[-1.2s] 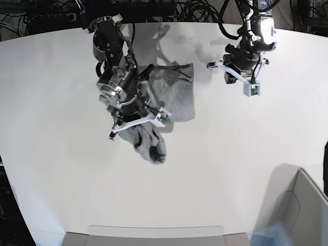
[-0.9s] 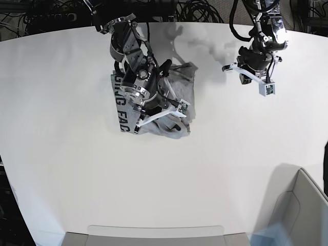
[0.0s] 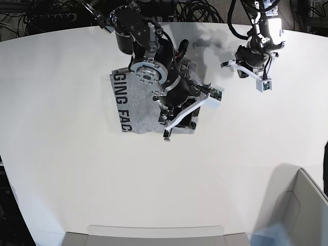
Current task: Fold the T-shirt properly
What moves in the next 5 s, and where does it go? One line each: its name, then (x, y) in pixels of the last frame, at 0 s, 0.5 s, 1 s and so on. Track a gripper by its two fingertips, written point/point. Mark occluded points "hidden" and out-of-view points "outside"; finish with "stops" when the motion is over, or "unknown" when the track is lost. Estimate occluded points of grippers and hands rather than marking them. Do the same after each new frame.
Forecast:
grey printed T-shirt: (155, 99) (155, 99) (167, 99) (176, 101) (182, 104) (186, 108) (218, 118) (255, 120) stops
robot's left gripper: (224, 75)/(224, 75) (176, 85)/(175, 85) (164, 73)/(164, 73) (193, 114)/(193, 114) (190, 137)/(190, 137) (157, 99)/(157, 99) (216, 101)/(216, 101) (248, 113)/(247, 113) (239, 78)/(239, 78) (239, 2)/(239, 2) outside
robot's right gripper: (185, 118)/(180, 130) (106, 141)/(106, 142) (120, 116)/(120, 117) (154, 78)/(154, 79) (116, 112)/(115, 112) (80, 94)/(80, 94) (80, 93)/(80, 93) (84, 97)/(84, 97) (76, 78)/(76, 78) (32, 26)/(32, 26) outside

